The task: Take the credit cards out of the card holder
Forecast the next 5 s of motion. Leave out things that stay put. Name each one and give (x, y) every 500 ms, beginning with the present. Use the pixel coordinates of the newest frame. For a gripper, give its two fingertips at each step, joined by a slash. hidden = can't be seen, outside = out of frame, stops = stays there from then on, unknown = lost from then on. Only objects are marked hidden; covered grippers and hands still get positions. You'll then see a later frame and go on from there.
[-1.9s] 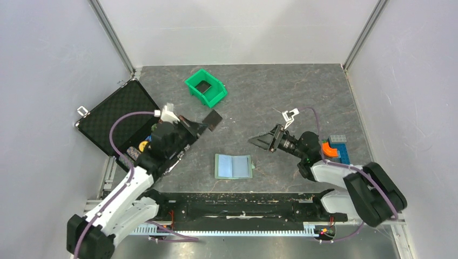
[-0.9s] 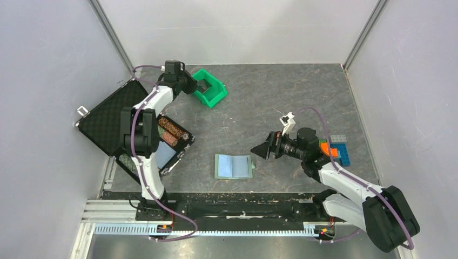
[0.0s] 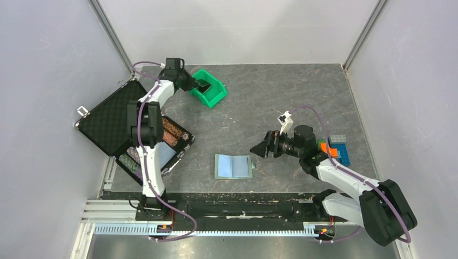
robot's left gripper: (198, 84)/(198, 83) (195, 79)/(198, 76) (198, 88)/(202, 85) (209, 122)/(215, 120) (216, 159)/(221, 157) (223, 164)/(226, 163) (221, 172)/(224, 171) (222, 172)/(224, 171) (222, 172)/(224, 171) (221, 172)/(223, 172) (217, 171)/(221, 170)
robot's right gripper: (251, 149)/(262, 147) (251, 149)/(262, 146) (252, 150)/(264, 148) (256, 161)/(267, 157) (249, 169)/(257, 164) (242, 170)/(251, 168) (240, 165)/(249, 164) (240, 168)/(247, 167) (238, 167)/(244, 166) (233, 166)/(237, 164) (226, 168)/(230, 167)

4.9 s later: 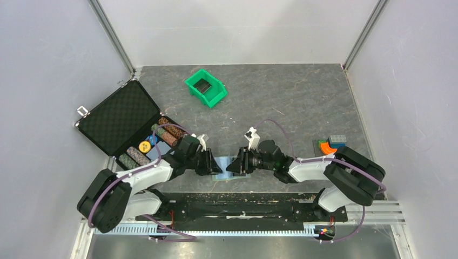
robot's left gripper: (218, 172)/(222, 171) (213, 170)/(218, 169) (211, 167)/(215, 166) (215, 169)/(218, 168) stops

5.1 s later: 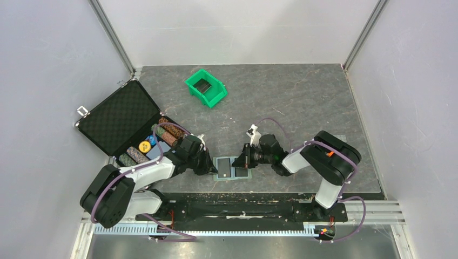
black credit card: (224, 167) (224, 167) (224, 167) (225, 167) (224, 167) (229, 166) (231, 166) (233, 165) (239, 161) (243, 155) (243, 153)
robot's left gripper: (217, 172)/(217, 172) (217, 172)/(217, 172) (217, 172)/(217, 172) (217, 172)/(217, 172) (218, 172)/(218, 172) (218, 172)/(218, 172) (218, 172)/(218, 172) (218, 171)/(218, 171) (217, 171)/(219, 171) (219, 159)/(228, 157) (232, 152)/(237, 150)
robot's right gripper: (232, 164)/(232, 164) (233, 163)/(234, 163) (231, 165)/(232, 165) (229, 166)/(230, 165) (230, 165)/(230, 165) (235, 163)/(235, 163) (237, 163)/(237, 163) (237, 163)/(237, 163) (244, 158)/(244, 158) (249, 154)/(249, 154) (250, 150)/(250, 150)

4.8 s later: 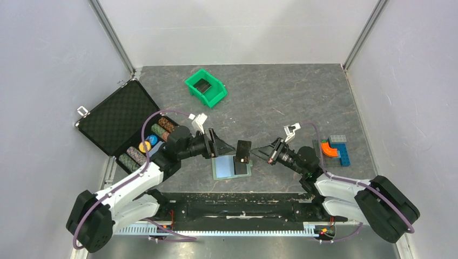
black credit card: (243, 152) (243, 155) (243, 159) (243, 166) (242, 170) (241, 158) (242, 147) (243, 147) (244, 147) (226, 119) (208, 91)
robot's left gripper: (228, 150)/(235, 149) (238, 154)/(241, 153) (239, 158)/(239, 158) (238, 169)/(238, 169) (239, 170)/(239, 170) (234, 159)/(238, 160) (234, 153)/(236, 153) (236, 151)/(237, 151) (236, 150)/(236, 150) (220, 126)/(220, 126) (204, 90)/(204, 90)
robot's right gripper: (250, 150)/(250, 150) (250, 151)/(250, 151) (245, 155)/(247, 154) (247, 161)/(249, 155) (248, 164)/(248, 164) (249, 152)/(249, 152) (252, 142)/(252, 142) (254, 143)/(254, 143) (255, 144)/(254, 144) (256, 146)/(256, 145) (254, 145)/(261, 141)

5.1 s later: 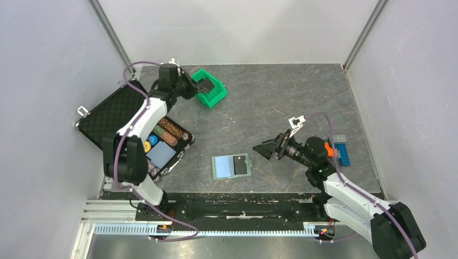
robot's left gripper: (203, 88)/(203, 88) (200, 85)/(200, 85) (198, 83)/(198, 83) (198, 82)/(198, 82) (196, 84)/(199, 81) (193, 76)/(197, 73) (206, 110)/(211, 108) (213, 152)/(218, 151) (216, 167)/(220, 165) (219, 166)/(222, 165) (220, 167)/(224, 165)
robot's right gripper: (253, 147)/(262, 143) (252, 145)/(262, 140) (252, 145)/(262, 141) (251, 144)/(262, 141) (251, 144)/(262, 141) (251, 148)/(263, 145) (255, 153)/(268, 150) (256, 167)/(267, 164) (244, 169)/(250, 166) (242, 165)/(247, 164) (242, 166)/(247, 165)

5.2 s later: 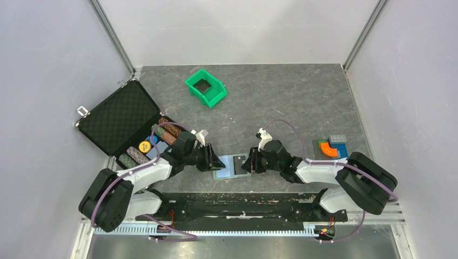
robot's left gripper: (221, 167)/(225, 166) (224, 168)/(228, 167) (225, 168)/(229, 167) (228, 168)/(232, 167) (231, 167)/(234, 167) (234, 167)/(234, 167) (233, 167)/(233, 167) (231, 166)/(231, 166) (229, 166)/(229, 166) (227, 164)/(227, 164) (232, 165)/(232, 165)

